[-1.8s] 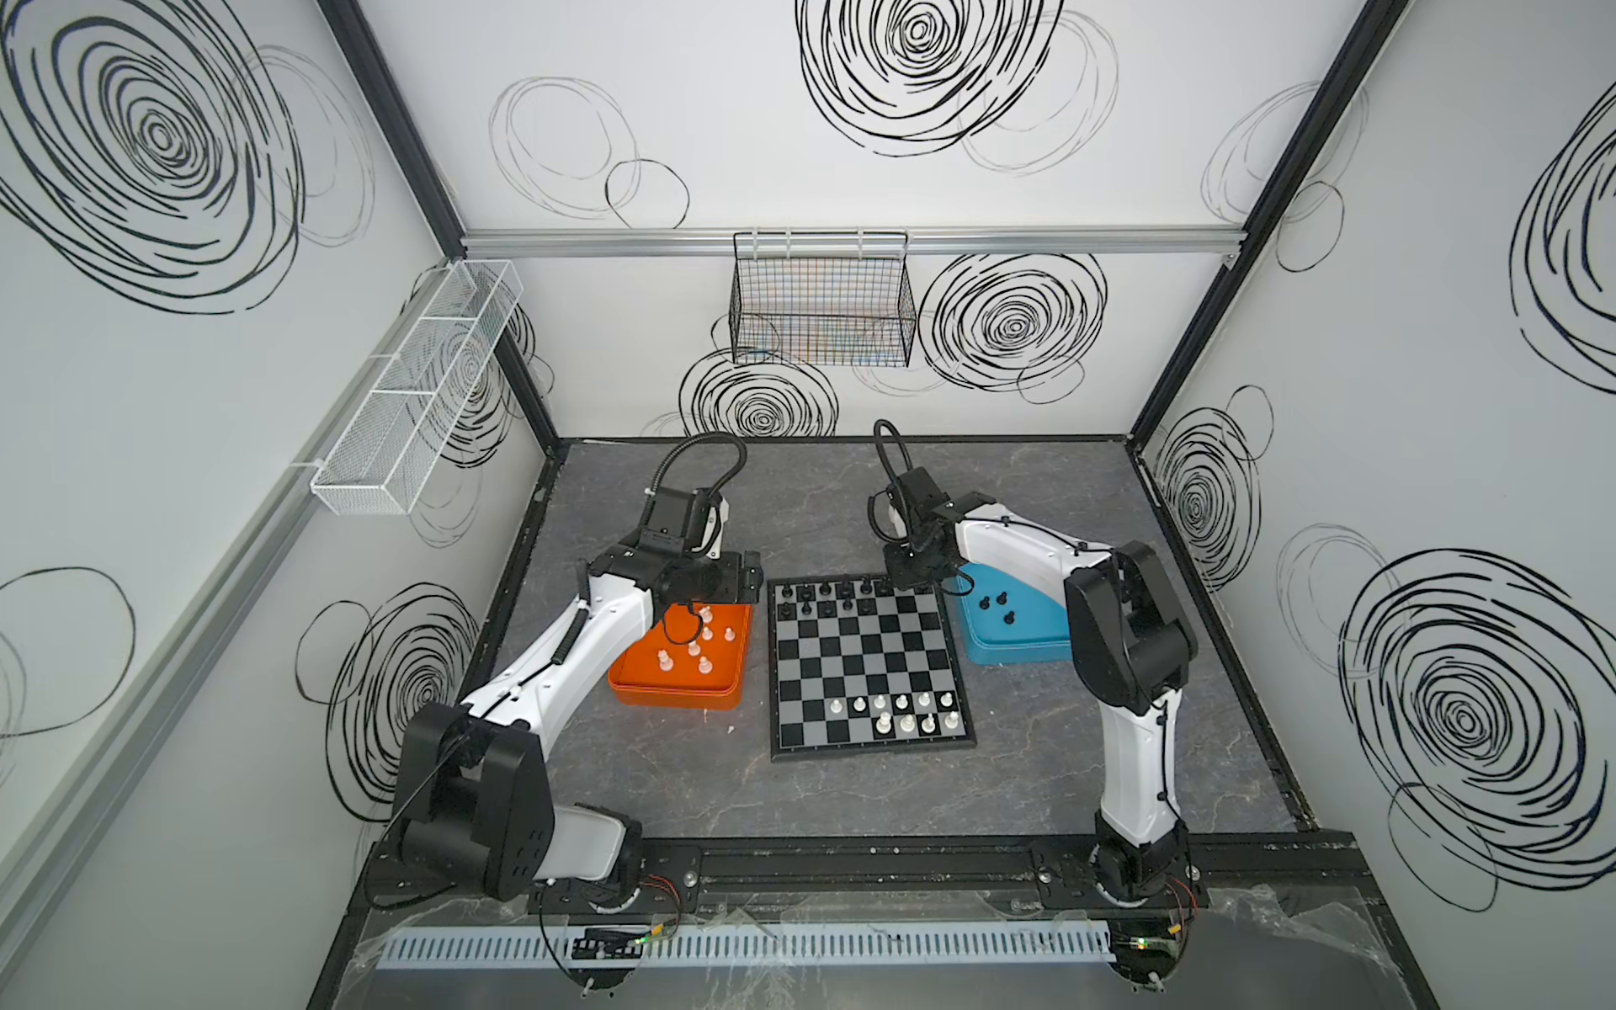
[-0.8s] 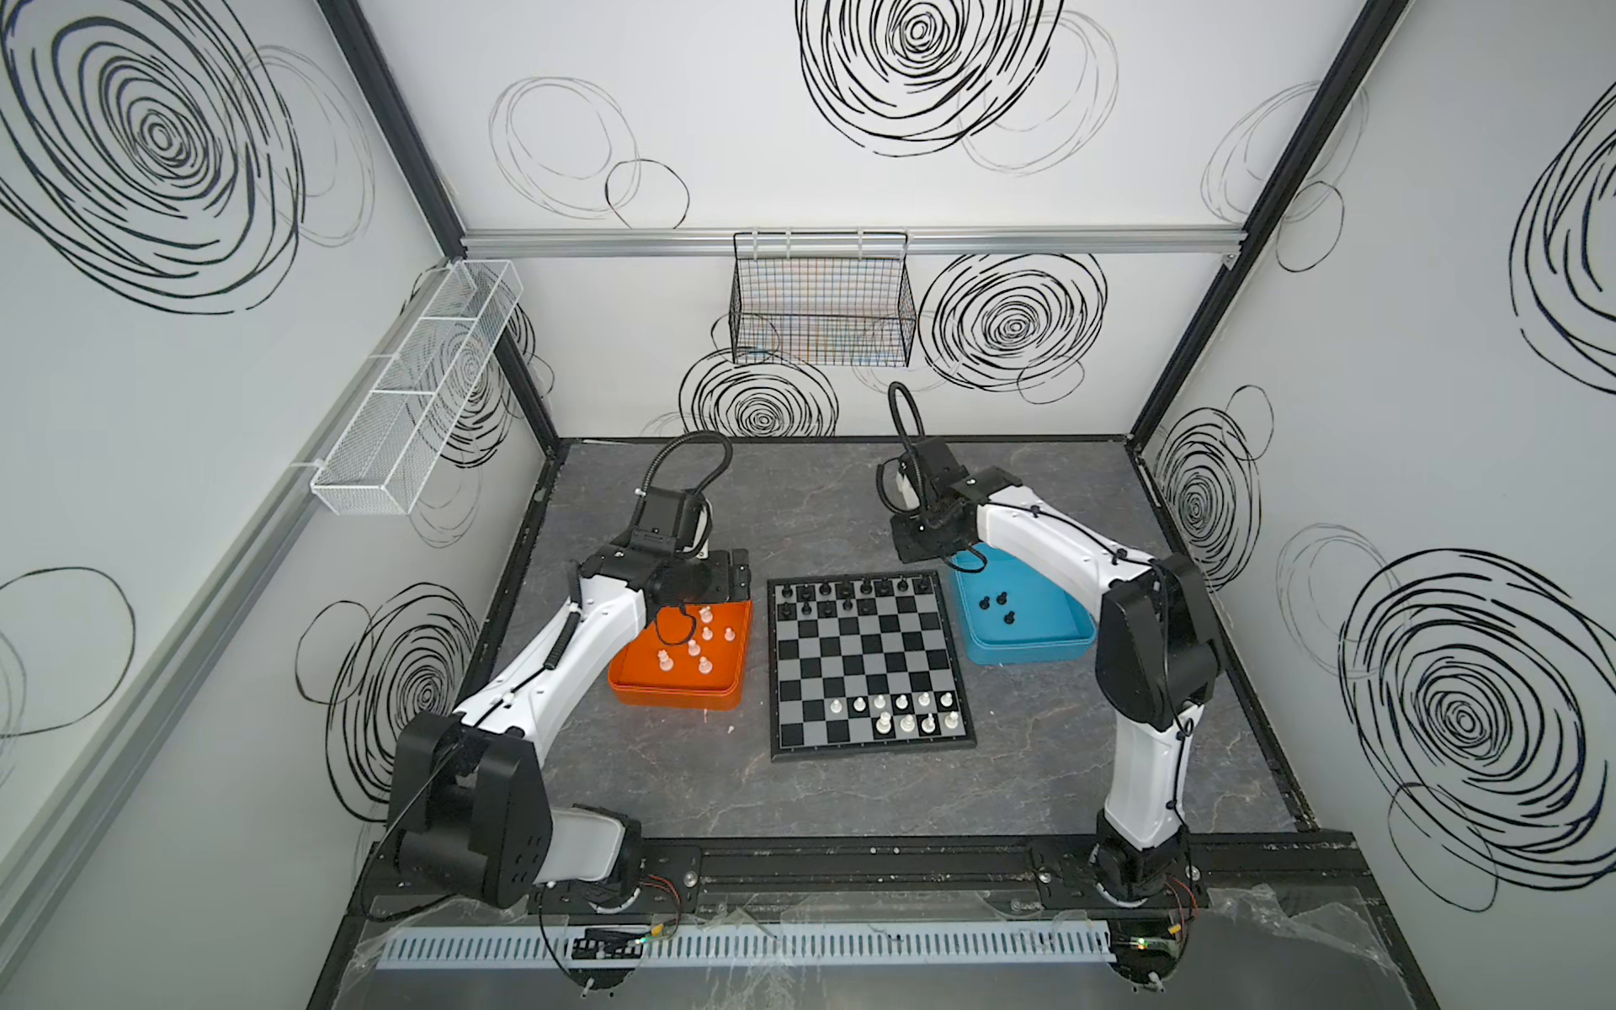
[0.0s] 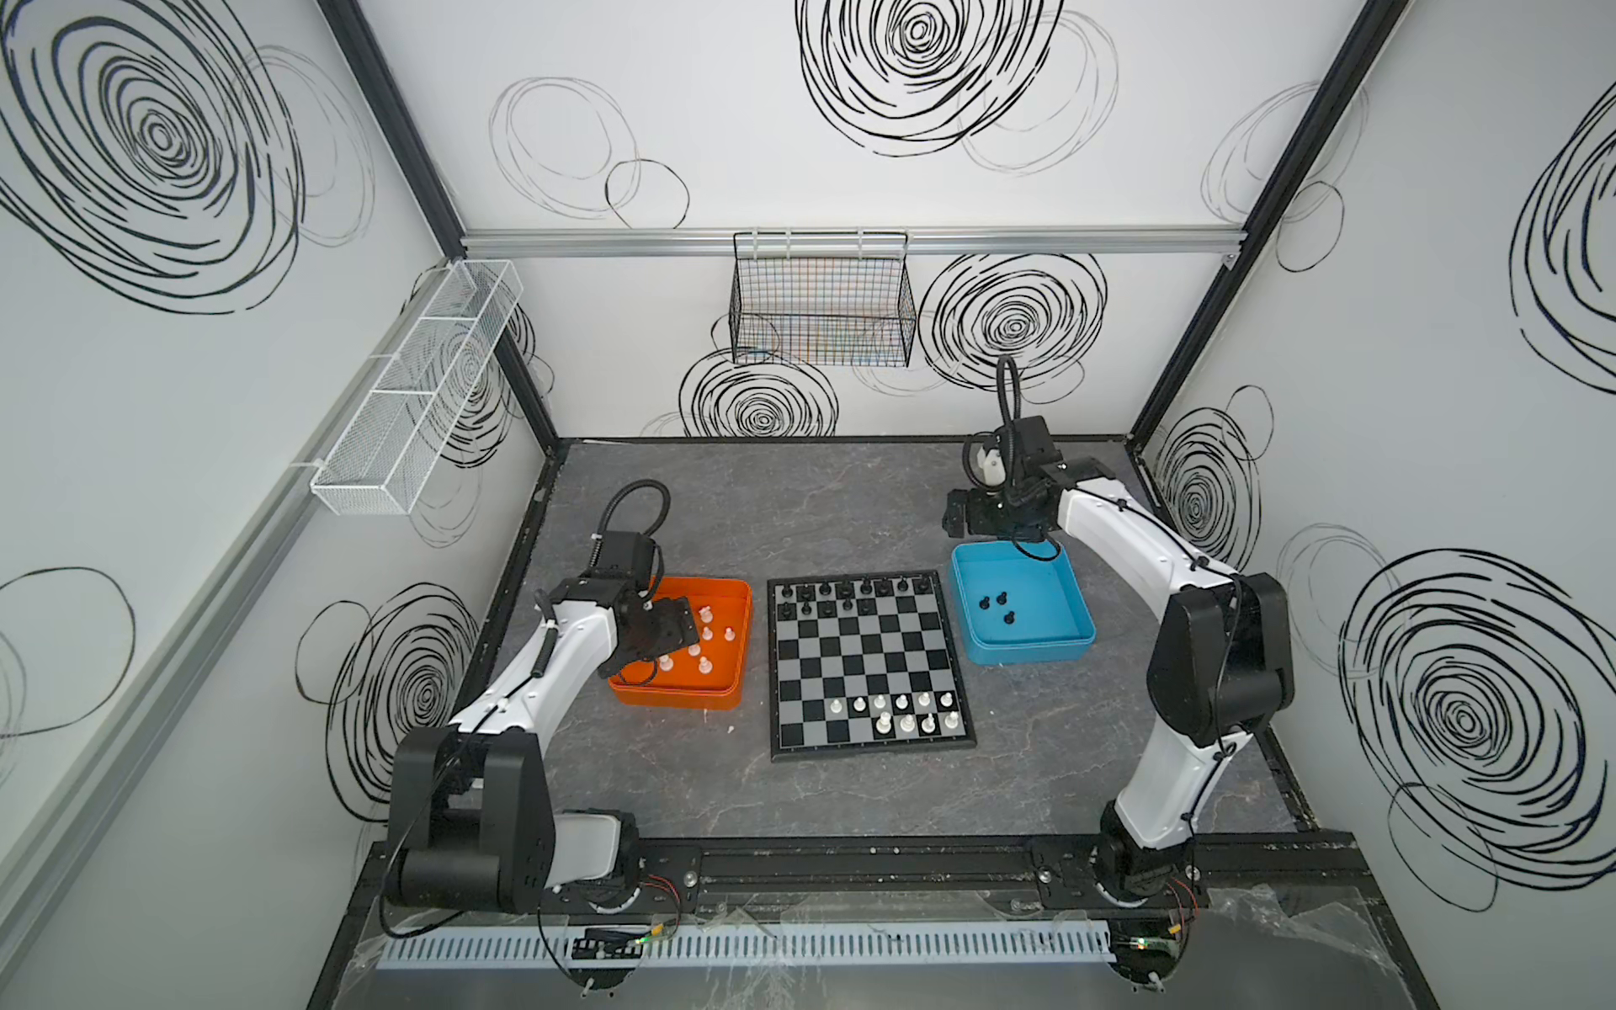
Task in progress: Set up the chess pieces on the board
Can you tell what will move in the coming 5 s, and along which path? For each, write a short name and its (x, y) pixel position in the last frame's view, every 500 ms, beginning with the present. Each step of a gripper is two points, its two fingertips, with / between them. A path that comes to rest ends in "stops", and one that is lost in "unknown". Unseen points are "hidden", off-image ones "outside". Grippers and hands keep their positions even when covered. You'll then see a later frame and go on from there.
left gripper: (684, 624)/(689, 646) (672, 649)/(669, 667) (670, 651)/(667, 667) (667, 653)/(665, 667) (669, 648)/(666, 659) (699, 610)/(697, 620) (813, 641)/(805, 651) (866, 694)/(858, 702) (874, 710)/(866, 717) stops

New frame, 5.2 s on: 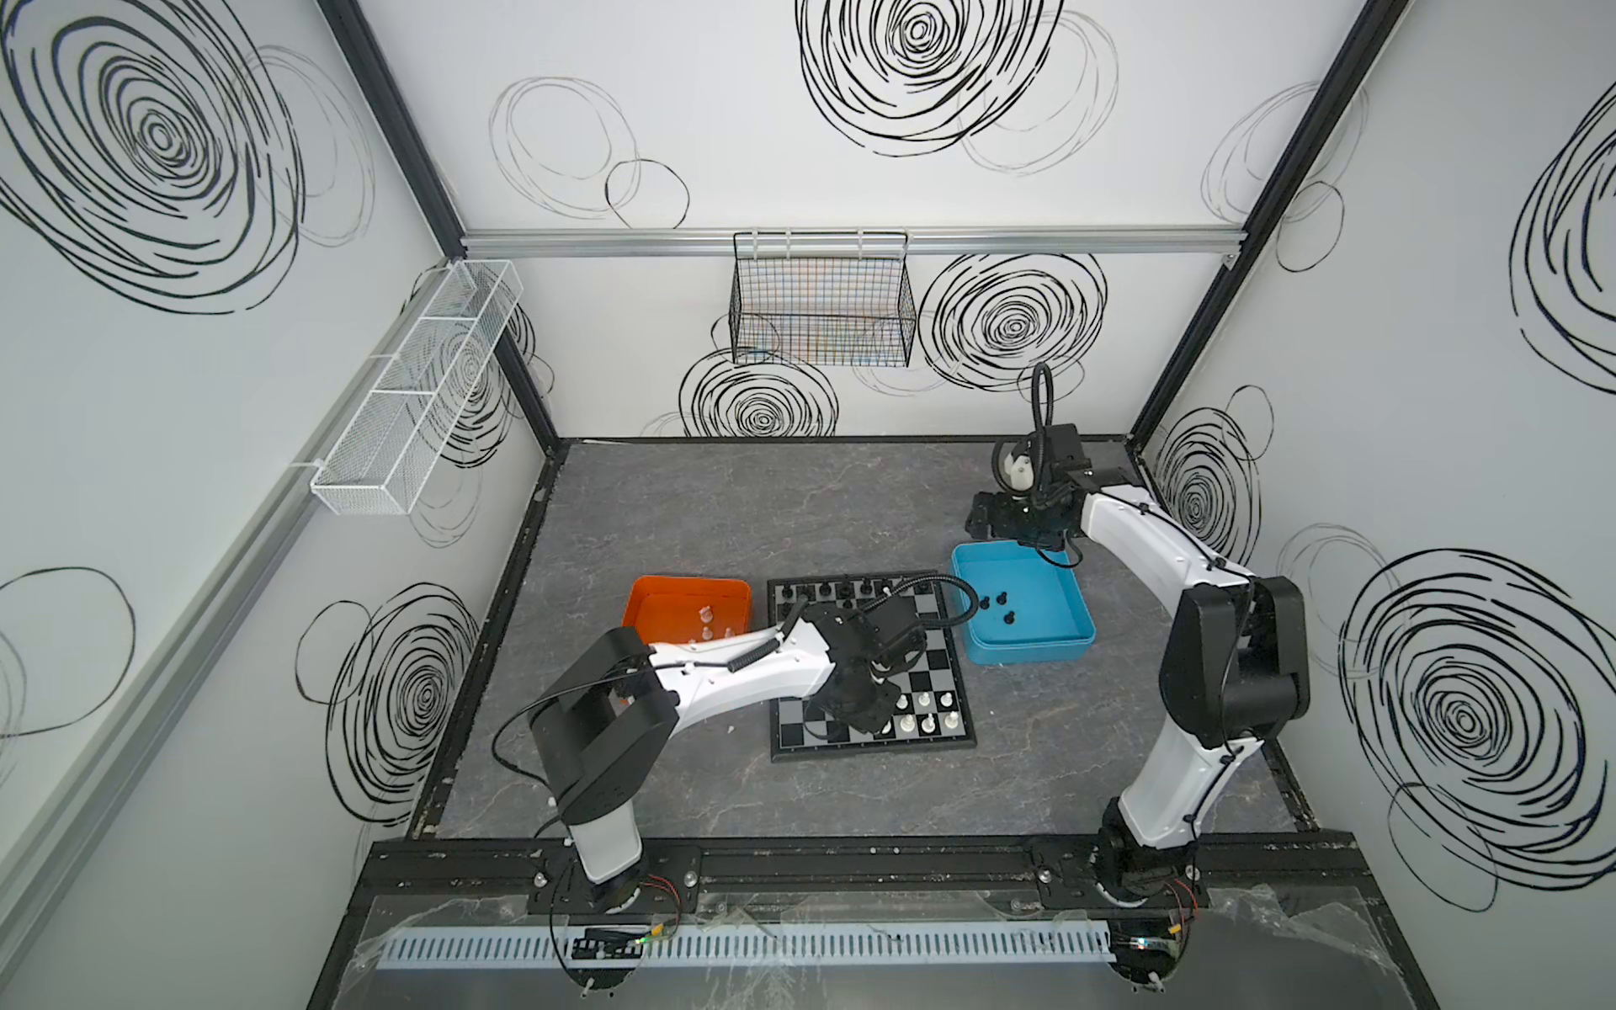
left gripper: (869, 722)/(858, 730) (869, 722)/(858, 730) (870, 722)/(858, 729) (873, 722)/(856, 727) (878, 693)/(857, 697) (825, 610)/(813, 624) (727, 561)/(724, 584) (702, 606)/(700, 627) (697, 628)/(691, 646) stops
right gripper: (972, 515)/(975, 535) (972, 515)/(975, 535) (972, 515)/(975, 535) (972, 515)/(975, 535) (976, 515)/(978, 534) (980, 520)/(983, 539) (928, 535)/(938, 555) (859, 550)/(873, 571) stops

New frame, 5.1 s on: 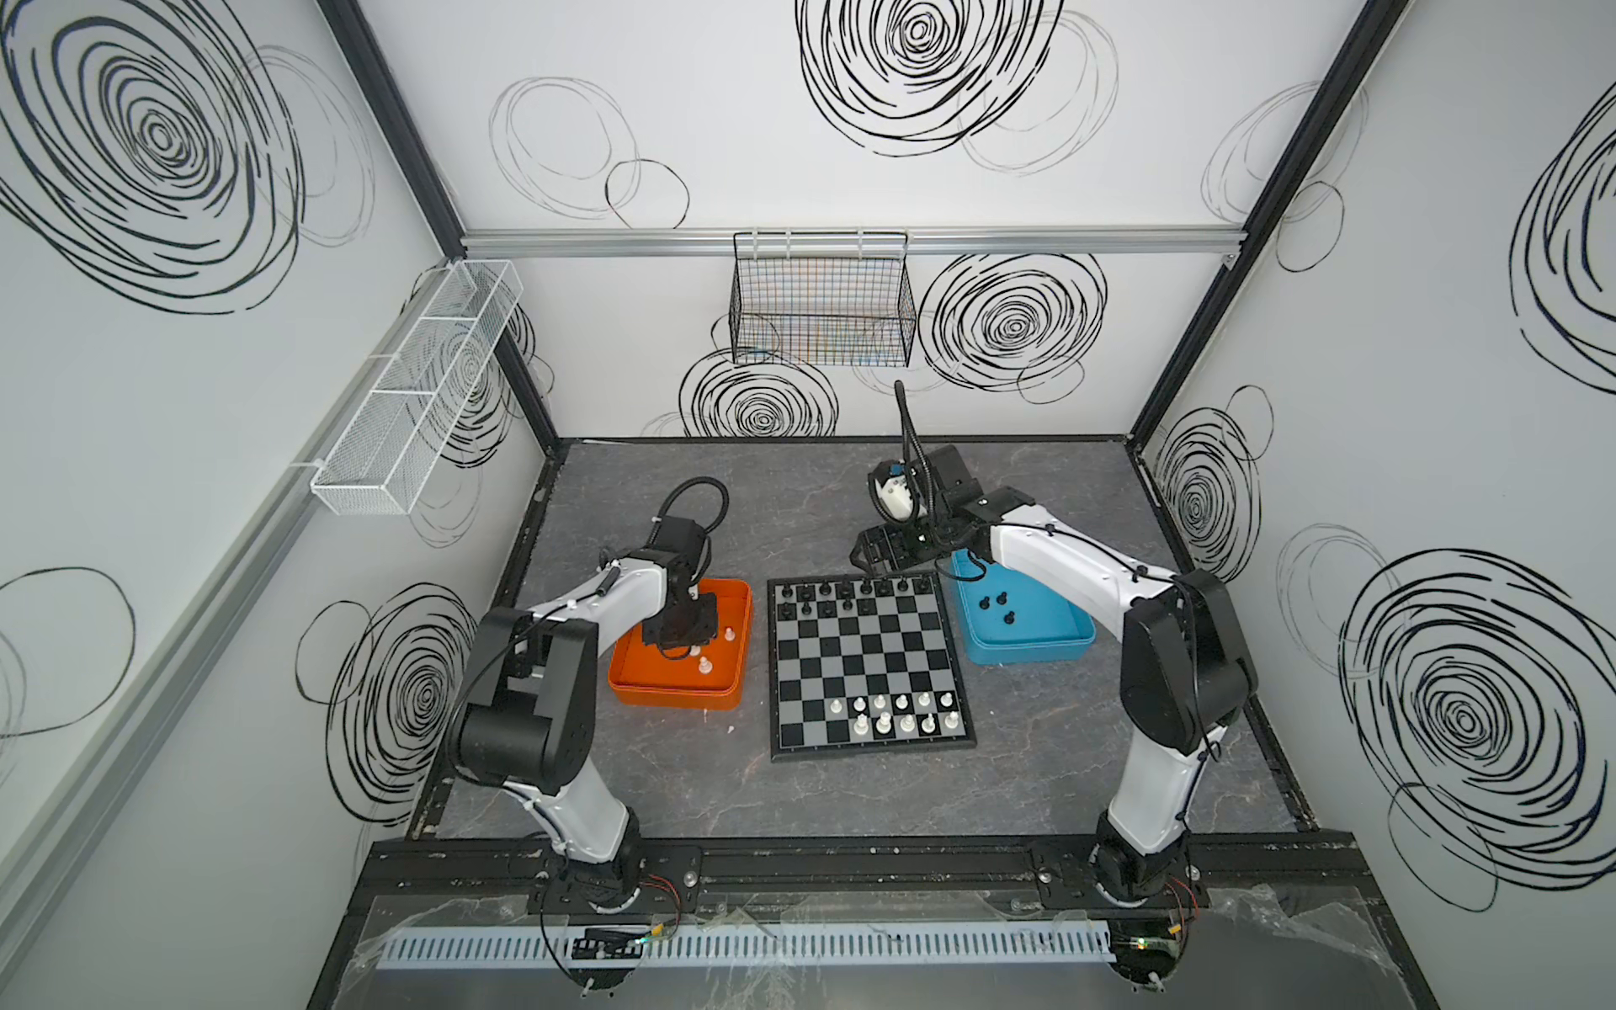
left gripper: (699, 639)/(689, 651) (698, 641)/(689, 650) (697, 641)/(689, 649) (697, 634)/(689, 641) (778, 644)/(770, 651) (735, 631)/(727, 639) (724, 631)/(716, 639) stops
right gripper: (853, 555)/(869, 576) (855, 554)/(870, 574) (858, 553)/(874, 573) (864, 550)/(879, 568) (881, 538)/(896, 558) stops

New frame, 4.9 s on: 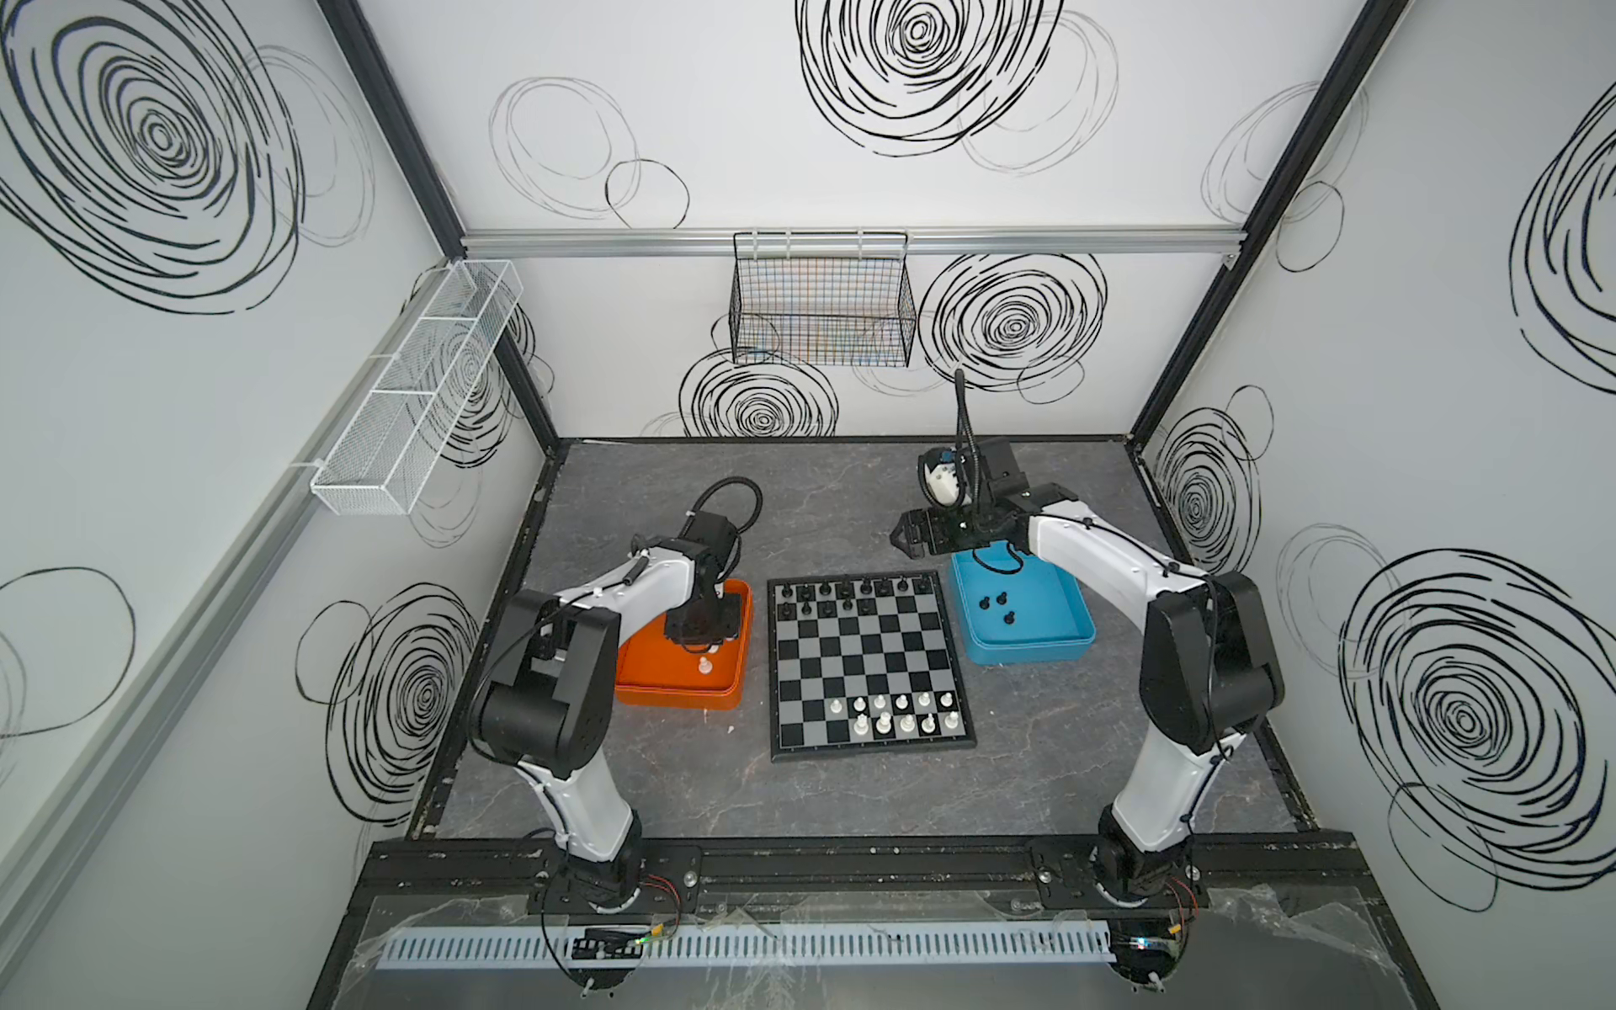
white chess piece: (712, 644) (720, 621) hidden hidden hidden hidden hidden hidden hidden (793, 732) (793, 732)
left gripper: (720, 639)/(710, 644) (727, 614)/(717, 619) (798, 684)/(788, 689) (798, 730)/(788, 732) (798, 730)/(788, 733) (798, 730)/(788, 734) (798, 730)/(788, 735) (799, 730)/(787, 735) (800, 730)/(786, 735) (809, 722)/(792, 723) (802, 679)/(787, 687)
right gripper: (891, 535)/(906, 555) (891, 535)/(906, 555) (894, 533)/(909, 553) (896, 530)/(912, 550) (897, 530)/(913, 550) (899, 530)/(914, 550) (899, 530)/(914, 550) (899, 530)/(914, 550) (899, 530)/(914, 550) (899, 530)/(914, 550) (927, 535)/(940, 555)

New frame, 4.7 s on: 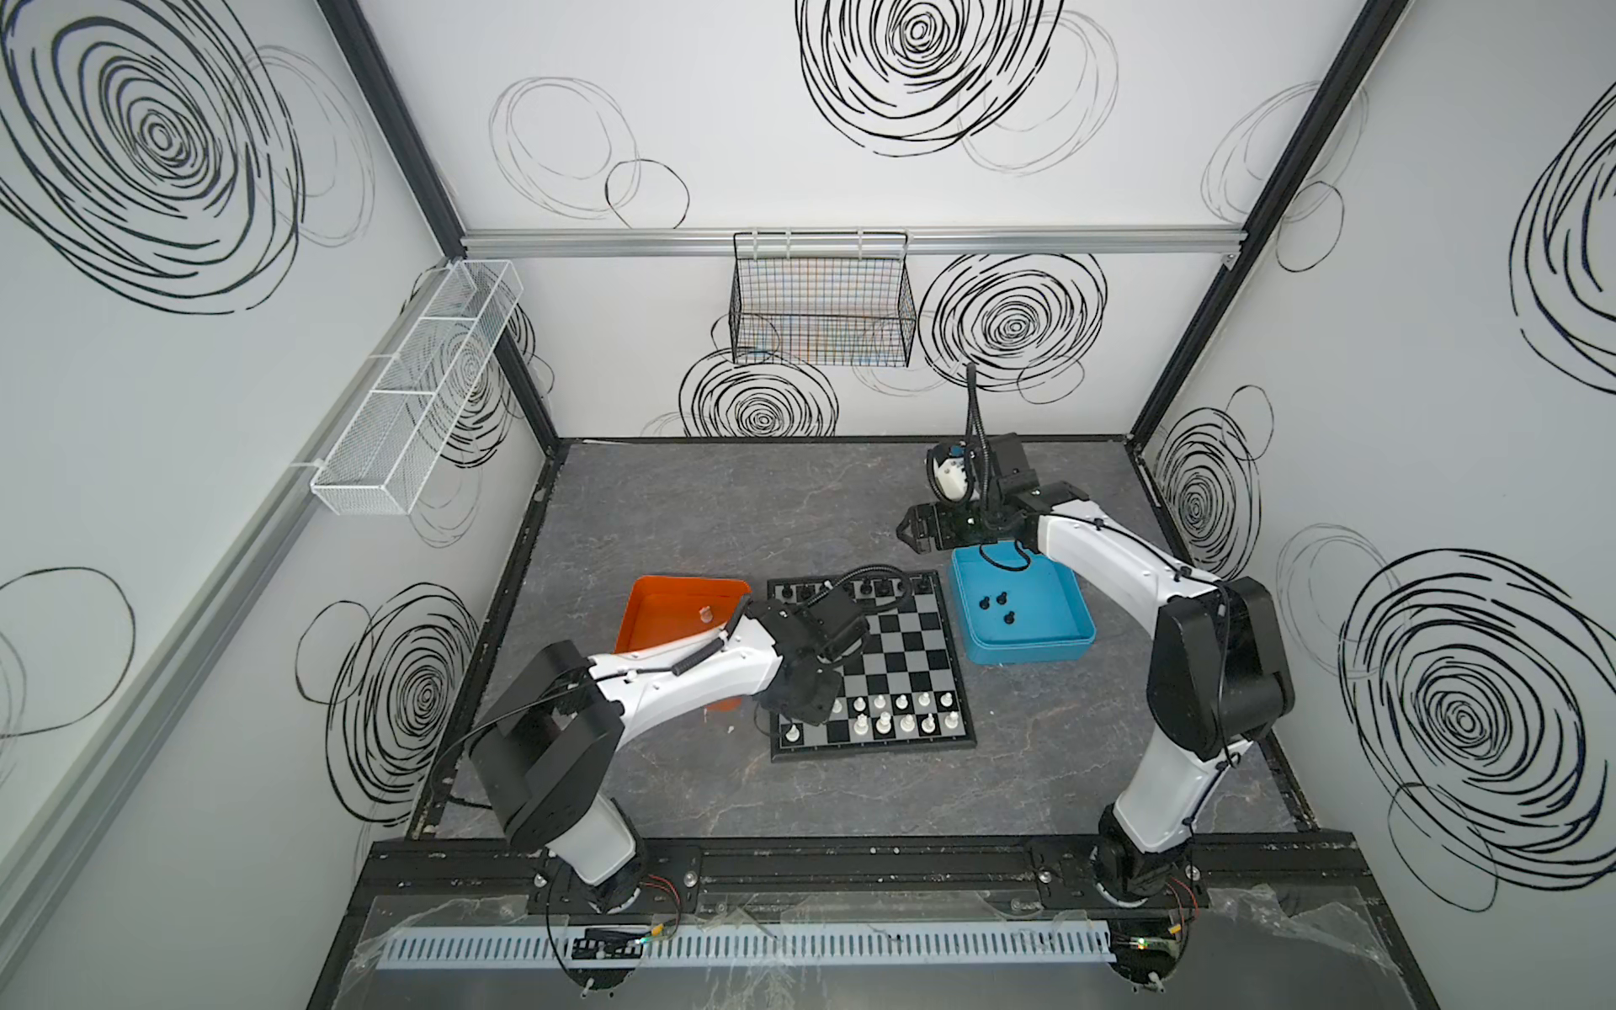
black chess piece: (1007, 616) (1007, 616) (1007, 616) (1007, 616) (1007, 616) (1007, 616) (1007, 616) (1007, 611) (1007, 596) (967, 576) (929, 588)
left gripper: (813, 717)/(795, 717) (794, 654)/(781, 667) (781, 607)/(772, 629) (778, 595)/(770, 620) stops
right gripper: (899, 530)/(914, 550) (946, 538)/(957, 558) (979, 562)/(986, 581) (988, 594)/(996, 611) (997, 603)/(1005, 619) (1000, 606)/(1008, 621) (1002, 610)/(1009, 619) (1002, 606)/(1010, 613) (1002, 591)/(1010, 598) (962, 571)/(970, 578) (924, 583)/(932, 591)

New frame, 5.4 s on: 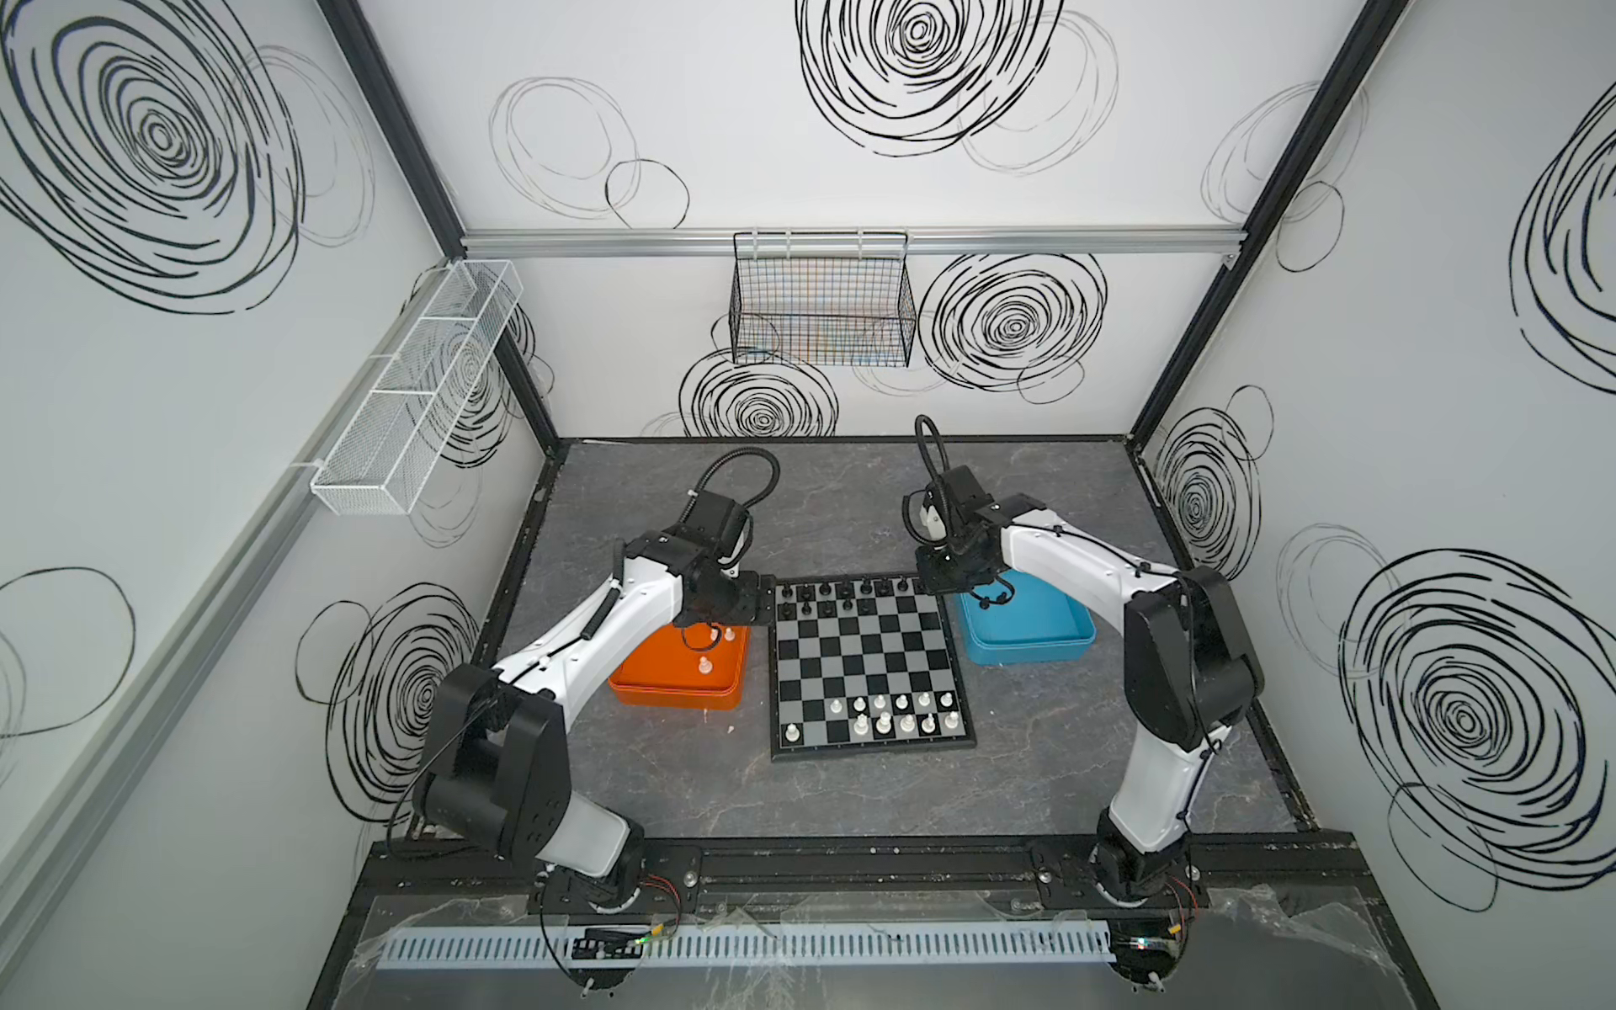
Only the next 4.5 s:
left gripper: (768, 598)/(763, 624) (768, 601)/(763, 624) (767, 601)/(762, 625) (766, 601)/(761, 626) (765, 601)/(760, 626) (761, 599)/(756, 624) (737, 593)/(734, 619) (714, 595)/(711, 618) stops
right gripper: (922, 583)/(929, 591) (919, 588)/(927, 596) (919, 591)/(927, 599) (919, 594)/(927, 602) (918, 595)/(927, 604) (917, 580)/(926, 595) (927, 547)/(936, 566) (940, 533)/(950, 553) stops

